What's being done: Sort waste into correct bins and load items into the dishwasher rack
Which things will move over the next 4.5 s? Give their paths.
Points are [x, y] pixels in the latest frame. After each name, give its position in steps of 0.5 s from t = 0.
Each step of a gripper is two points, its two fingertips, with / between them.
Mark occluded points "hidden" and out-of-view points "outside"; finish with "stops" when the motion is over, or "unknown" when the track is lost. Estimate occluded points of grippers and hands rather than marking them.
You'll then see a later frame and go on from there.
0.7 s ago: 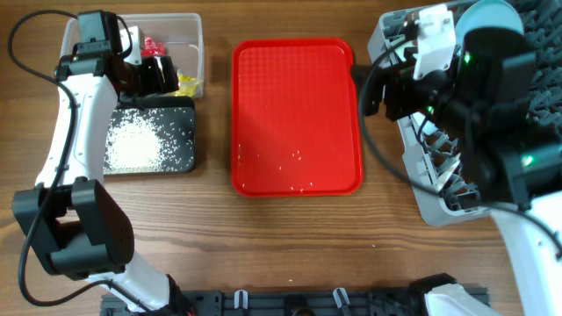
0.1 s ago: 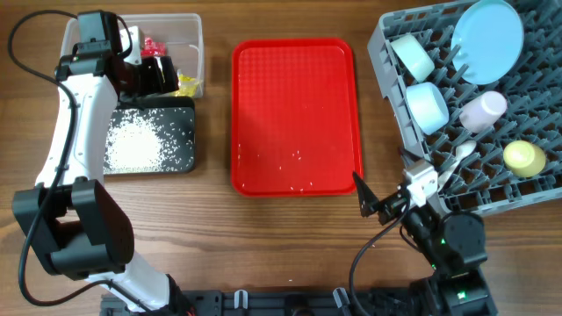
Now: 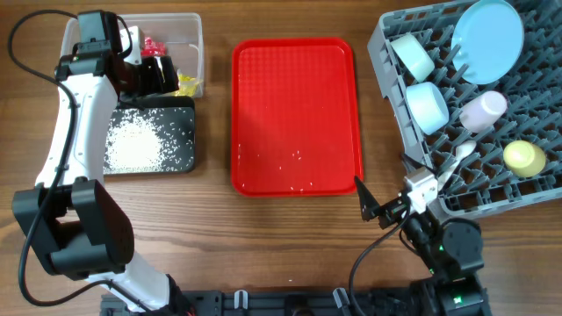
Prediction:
robot's left gripper: [137, 88]/[177, 79] [137, 88]/[177, 79] [137, 88]/[177, 79] [144, 82]/[186, 75] [139, 66]/[196, 73] [144, 146]/[194, 153] [138, 155]/[188, 158] [149, 167]/[195, 168] stops

